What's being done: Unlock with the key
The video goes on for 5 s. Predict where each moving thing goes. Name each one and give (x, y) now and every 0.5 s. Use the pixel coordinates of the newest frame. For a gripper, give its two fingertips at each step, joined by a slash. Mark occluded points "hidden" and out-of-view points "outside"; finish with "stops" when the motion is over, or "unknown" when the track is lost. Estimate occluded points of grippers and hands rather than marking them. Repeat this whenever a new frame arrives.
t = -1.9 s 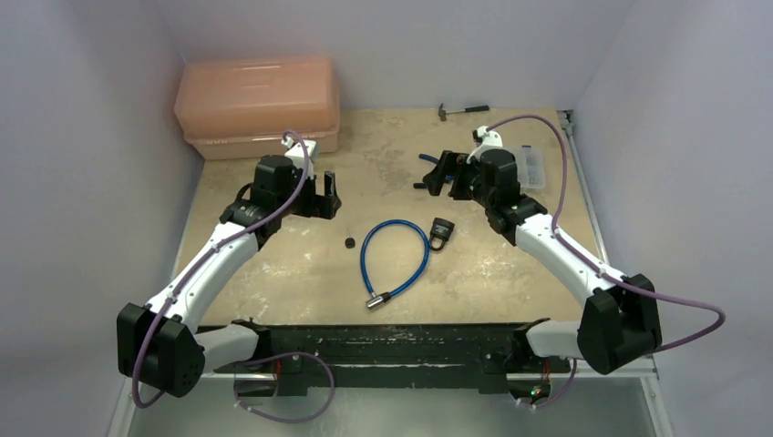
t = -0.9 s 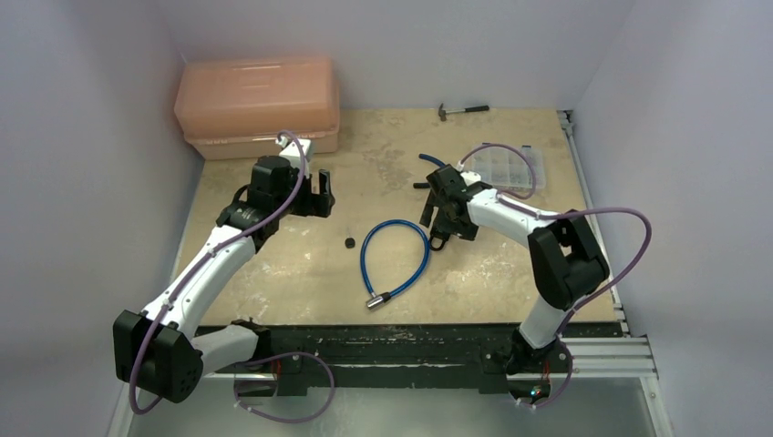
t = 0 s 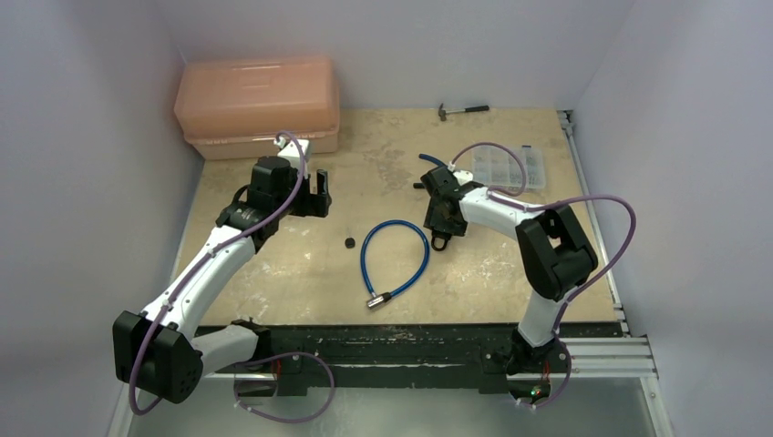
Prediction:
black padlock: (442, 233) (426, 220) (396, 231) (392, 248) (392, 254) (386, 264) (385, 266) (385, 266) (387, 261) (382, 238) (379, 219)
robot's left gripper: (300, 196)/(329, 199) (306, 194)/(334, 199) (320, 195)/(345, 205) (340, 200)/(357, 229) (368, 219)/(367, 253) (381, 231)/(375, 263) (383, 242)/(374, 272) (386, 250)/(378, 273) (385, 251)/(382, 263) (375, 225)/(378, 237) (367, 212)/(373, 223)
robot's right gripper: (434, 227)/(452, 232) (416, 214)/(434, 214) (384, 229)/(394, 225) (387, 246)/(388, 242) (387, 254)/(387, 250) (383, 266)/(381, 260) (382, 266)/(380, 261) (382, 267)/(379, 262) (383, 267)/(379, 258) (374, 216)/(394, 211) (391, 199)/(418, 221)

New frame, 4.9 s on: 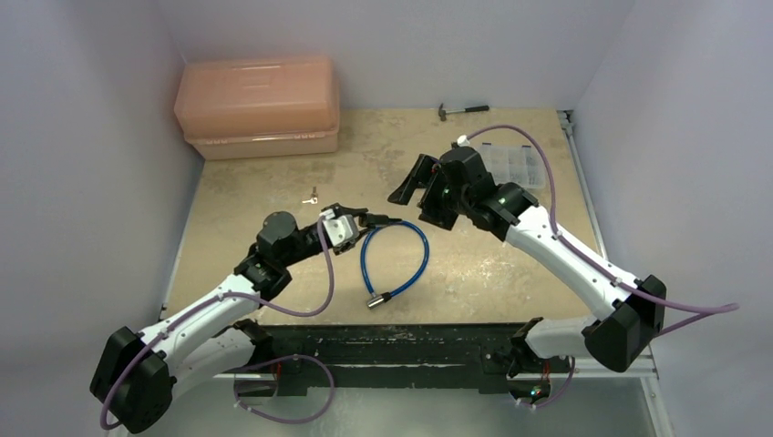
black padlock: (379, 220) (378, 216) (377, 213) (375, 213) (383, 207) (395, 205) (386, 207) (377, 206) (382, 202) (387, 203) (389, 197)
robot's left gripper: (369, 213)/(374, 224) (364, 208)/(371, 219) (367, 210)/(373, 220) (362, 210)/(369, 220) (362, 206)/(378, 238) (328, 174)/(362, 197) (319, 172)/(354, 186) (347, 173)/(373, 177) (369, 181)/(381, 185) (377, 192)/(384, 199) (380, 197)/(383, 203)
robot's right gripper: (391, 198)/(419, 216) (380, 205)/(400, 227) (374, 207)/(385, 220) (372, 206)/(378, 212) (371, 205)/(379, 210) (395, 200)/(403, 202) (383, 212)/(390, 213) (376, 202)/(379, 202) (385, 197)/(383, 194) (391, 200)/(388, 196) (392, 194)/(389, 191)

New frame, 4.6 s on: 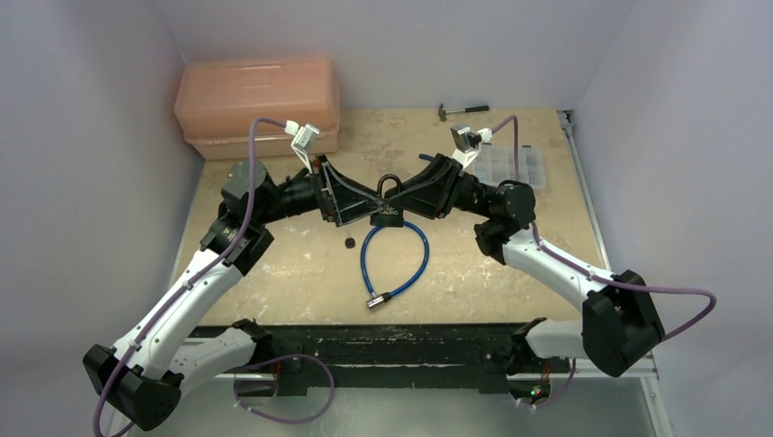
black padlock: (388, 203) (390, 196) (391, 189) (378, 180) (369, 187) stops
robot's left gripper: (377, 193)/(384, 202) (382, 197)/(385, 202) (390, 197)/(391, 198) (374, 183)/(380, 182) (361, 190)/(367, 189) (365, 187)/(370, 187) (360, 186)/(374, 185) (349, 180)/(380, 178) (307, 146)/(344, 144) (266, 163)/(304, 157) (242, 162)/(281, 150)
robot's right gripper: (391, 199)/(388, 195) (392, 194)/(389, 191) (393, 191)/(389, 185) (416, 175)/(439, 183) (433, 198)/(462, 210) (432, 203)/(461, 214) (430, 204)/(460, 214) (428, 204)/(458, 210) (384, 215)/(409, 212) (340, 229)/(362, 223) (339, 246)/(361, 240)

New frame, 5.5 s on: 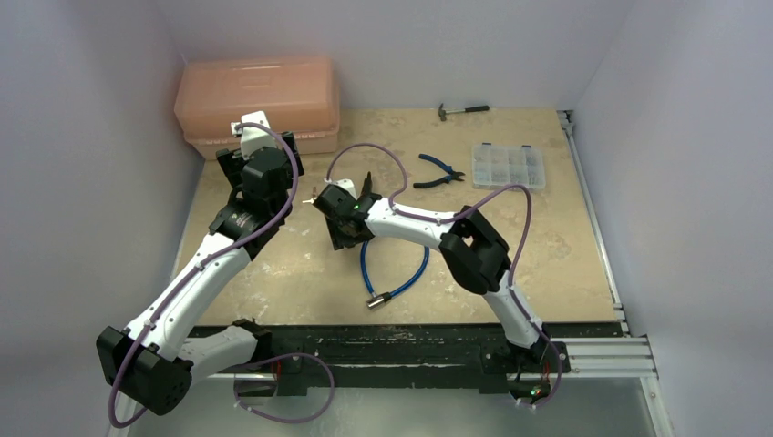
black-headed key: hidden hidden hidden hidden hidden hidden (371, 226) (391, 214) (391, 221) stops
robot's left gripper: (242, 162)/(281, 150) (242, 162)/(281, 150) (244, 161)/(283, 150) (247, 161)/(285, 152) (256, 160)/(294, 153) (307, 154)/(335, 154) (355, 170)/(372, 175) (366, 159)/(373, 169) (371, 168)/(372, 180) (382, 187)/(378, 200) (389, 196)/(386, 205)
robot's right gripper: (341, 244)/(357, 239) (343, 245)/(356, 241) (343, 245)/(355, 241) (345, 243)/(354, 241) (362, 245)/(370, 242) (364, 230)/(372, 226) (372, 233)/(379, 227) (392, 228)/(395, 222) (401, 242)/(396, 236) (398, 237)/(392, 232) (395, 234)/(389, 229)

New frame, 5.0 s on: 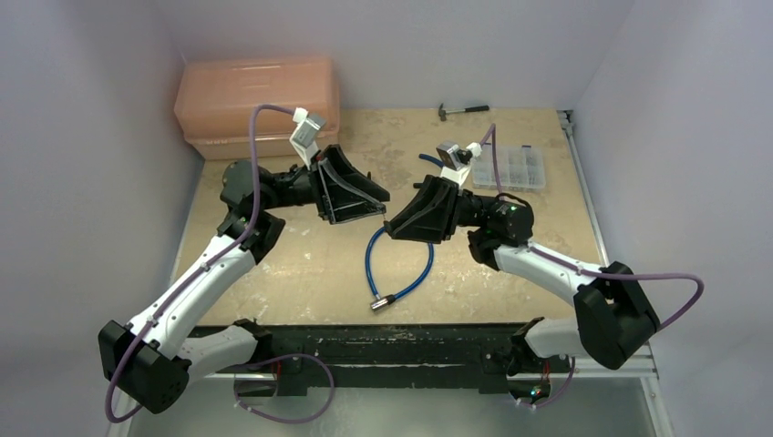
black-headed key: (386, 223) (385, 221) (386, 213) (389, 204) (390, 199) (394, 197) (403, 189) (417, 188) (435, 201) (439, 213) (442, 215)
robot's left gripper: (388, 196)/(385, 205) (389, 201)/(389, 202) (390, 194)/(390, 194) (389, 182)/(389, 183) (390, 179)/(390, 179) (389, 177)/(389, 177) (388, 176)/(392, 179) (367, 167)/(388, 170) (357, 170)/(380, 172) (358, 176)/(379, 180) (363, 184)/(370, 185)
robot's right gripper: (395, 234)/(389, 229) (394, 232)/(388, 228) (400, 238)/(384, 221) (395, 218)/(399, 199) (391, 206)/(397, 196) (390, 202)/(391, 198) (391, 198)/(391, 198) (421, 199)/(421, 199) (437, 209)/(437, 209) (440, 220)/(440, 220) (442, 224)/(442, 224)

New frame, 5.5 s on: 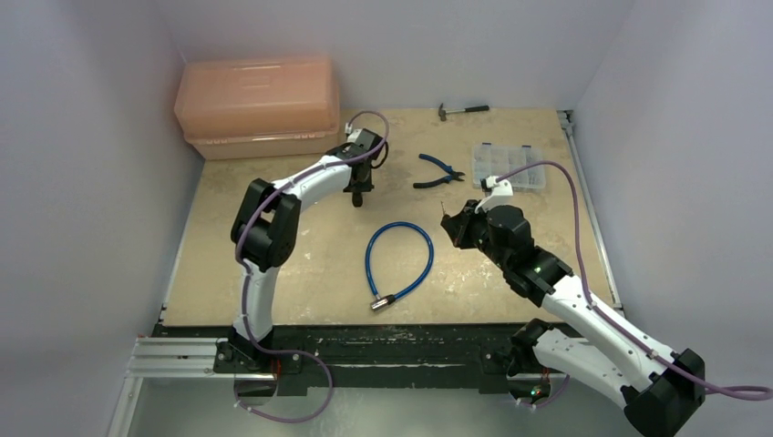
black padlock: (358, 192) (334, 215) (332, 225) (339, 223) (347, 215) (347, 215) (347, 215) (347, 215) (348, 215) (353, 211) (356, 208)
black-headed key: (444, 216) (446, 220) (446, 222) (446, 222) (446, 222) (448, 224) (446, 233) (445, 238) (443, 241) stops
robot's left gripper: (354, 188)/(359, 187) (328, 211)/(334, 208) (323, 228)/(328, 224) (321, 224)/(340, 212) (330, 190)/(348, 198) (346, 186)/(348, 204) (345, 203)/(342, 220) (348, 199)/(343, 223) (354, 201)/(349, 225) (361, 205)/(358, 219) (365, 201)/(363, 216)
robot's right gripper: (445, 221)/(445, 221) (446, 225)/(446, 225) (446, 227)/(447, 227) (446, 227)/(447, 227) (446, 227)/(446, 227) (448, 228)/(448, 228) (448, 240)/(448, 240) (446, 245)/(446, 245) stops

